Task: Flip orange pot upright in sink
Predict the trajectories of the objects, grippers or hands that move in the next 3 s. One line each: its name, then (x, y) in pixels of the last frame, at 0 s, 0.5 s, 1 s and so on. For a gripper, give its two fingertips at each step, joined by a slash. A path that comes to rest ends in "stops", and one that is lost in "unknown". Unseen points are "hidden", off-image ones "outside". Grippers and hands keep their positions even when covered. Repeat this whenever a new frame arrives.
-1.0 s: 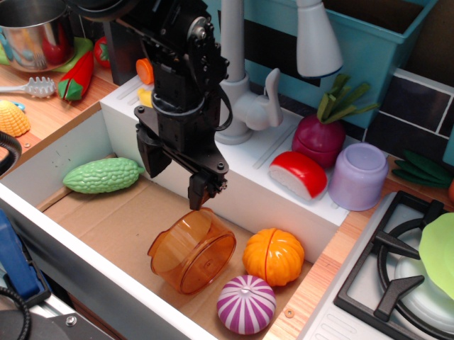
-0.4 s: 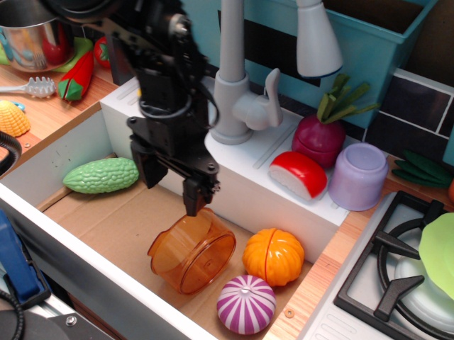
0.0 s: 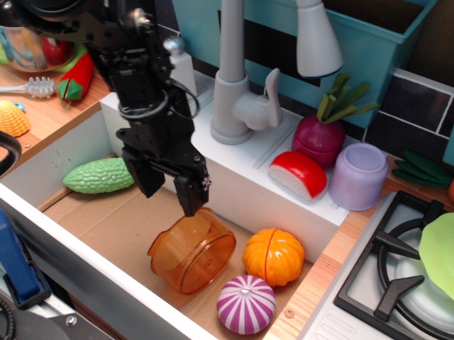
transparent orange pot: (192, 251) (192, 251) (192, 251) (192, 251) (192, 251) (185, 245) (175, 244)
black robot gripper: (150, 195)/(190, 214) (157, 205)/(196, 219) (163, 217)/(201, 227) (171, 225)/(207, 234) (179, 232)/(213, 238) (192, 236)/(204, 239) (194, 240)/(201, 243)

